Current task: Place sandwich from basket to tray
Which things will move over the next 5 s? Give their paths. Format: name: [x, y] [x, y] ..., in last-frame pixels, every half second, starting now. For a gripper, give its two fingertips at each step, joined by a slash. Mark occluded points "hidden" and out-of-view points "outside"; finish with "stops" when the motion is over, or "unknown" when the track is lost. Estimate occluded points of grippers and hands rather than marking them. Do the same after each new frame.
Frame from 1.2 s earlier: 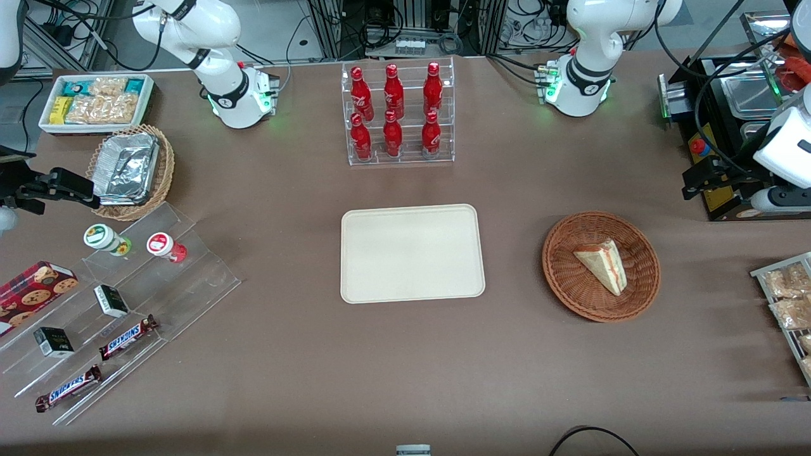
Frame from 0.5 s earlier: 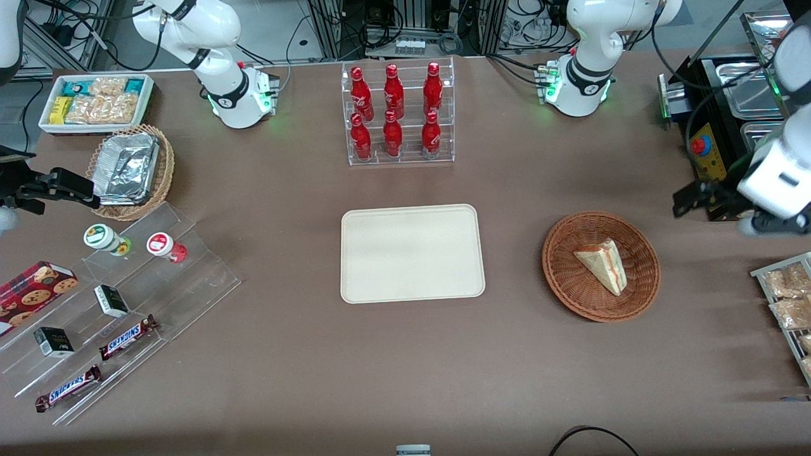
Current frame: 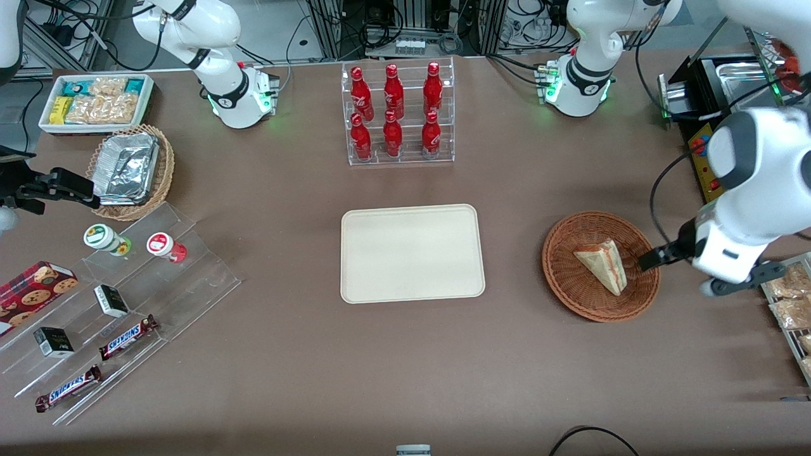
triangular wrapped sandwich: [604, 265] [604, 265] [604, 265] [604, 265] [604, 265] [607, 268] [629, 257] [574, 251] [498, 248] [441, 248] [417, 252]
gripper: [642, 268]/[681, 255] [603, 295]/[635, 278] [595, 280]/[624, 263] [595, 265]/[624, 249] [591, 263]/[620, 247] [598, 262]/[615, 253] [629, 249]/[638, 245] [587, 236]/[594, 234] [493, 224]/[500, 224] [432, 227]/[438, 227] [411, 239]/[417, 239]

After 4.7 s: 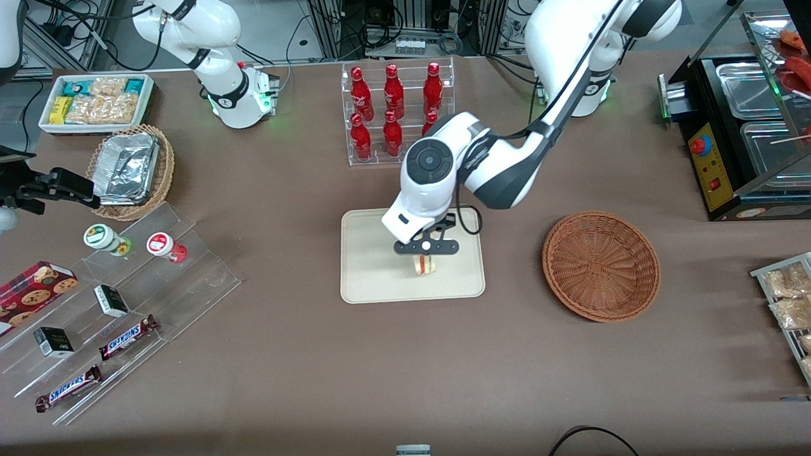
gripper: [420, 233]/[426, 233] [409, 238]/[415, 238] [409, 238]/[415, 238] [408, 238]/[414, 238] [397, 240]/[427, 239] [447, 236]/[490, 227] [534, 220]/[580, 201] [621, 195]/[672, 179] [659, 160]/[715, 150] [667, 138]/[723, 132] [693, 129]/[750, 126]

